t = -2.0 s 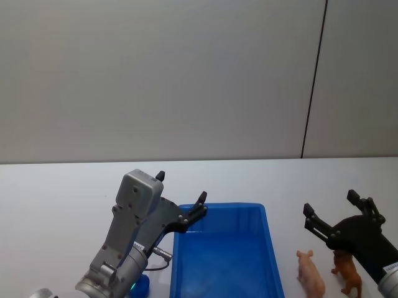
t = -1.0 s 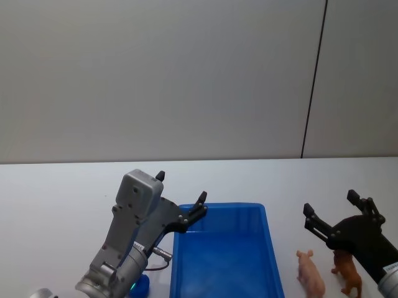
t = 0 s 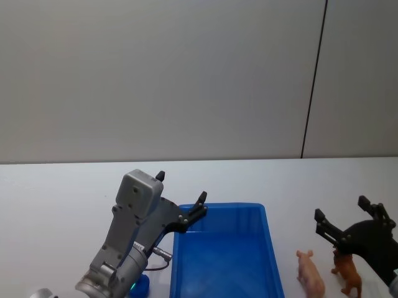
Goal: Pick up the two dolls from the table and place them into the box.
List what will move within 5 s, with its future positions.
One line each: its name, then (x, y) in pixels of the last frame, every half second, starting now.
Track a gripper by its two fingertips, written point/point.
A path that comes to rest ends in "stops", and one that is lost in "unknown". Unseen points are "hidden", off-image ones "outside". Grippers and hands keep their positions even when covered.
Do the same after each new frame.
brown toy lion: (346, 269) (346, 269) (346, 269) (346, 269) (347, 268) (346, 260) (336, 236) (302, 219) (255, 229) (215, 274) (215, 274)
robot's right gripper: (318, 215)/(359, 202) (333, 230)/(373, 217) (333, 252)/(372, 239) (329, 271)/(365, 258) (335, 278)/(356, 270) (342, 270)/(355, 266) (332, 244)/(345, 239) (297, 229)/(309, 222) (254, 232)/(268, 221) (241, 240)/(270, 218) (264, 234)/(299, 213)

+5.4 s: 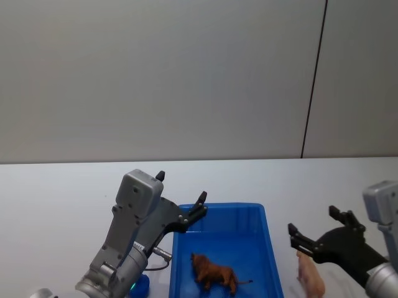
pink toy pig: (310, 275) (310, 275) (310, 275) (310, 275) (310, 275) (310, 275) (312, 273) (313, 265) (303, 236) (276, 221) (241, 246)
robot's right gripper: (291, 229)/(330, 212) (315, 235)/(356, 221) (317, 247)/(357, 233) (309, 261)/(348, 247) (299, 275)/(336, 260) (294, 283)/(329, 271) (301, 281)/(320, 275) (305, 273)/(319, 268) (295, 243)/(310, 237) (270, 222)/(284, 214) (242, 222)/(263, 208)

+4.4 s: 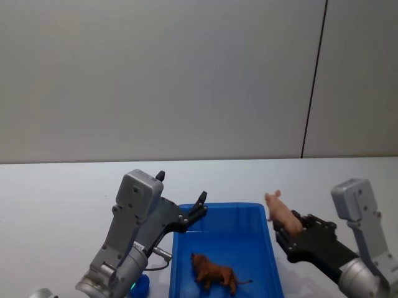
pink toy pig: (284, 215) (244, 247) (228, 243) (211, 239) stops
robot's left gripper: (161, 173)/(202, 193) (161, 173)/(202, 193) (161, 173)/(202, 193) (161, 173)/(202, 193) (161, 173)/(201, 193) (145, 185)/(185, 203) (117, 211)/(156, 225) (107, 234)/(146, 246) (109, 249)/(147, 261) (119, 263)/(144, 271) (126, 268)/(137, 272)
robot's right gripper: (277, 225)/(290, 217) (247, 220)/(265, 209) (237, 225)/(268, 204) (261, 220)/(295, 203) (282, 219)/(319, 205) (288, 219)/(326, 205) stops

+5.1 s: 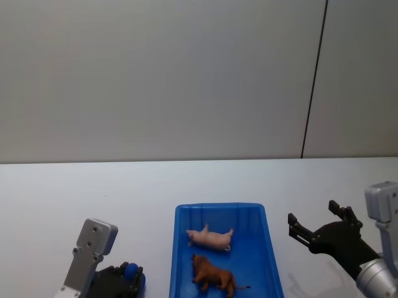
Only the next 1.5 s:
blue toy duck: (133, 279) (139, 248) (173, 224) (202, 218)
robot's left gripper: (126, 266)/(137, 270) (134, 236)/(142, 239) (168, 206)/(173, 209) (207, 198)/(215, 204)

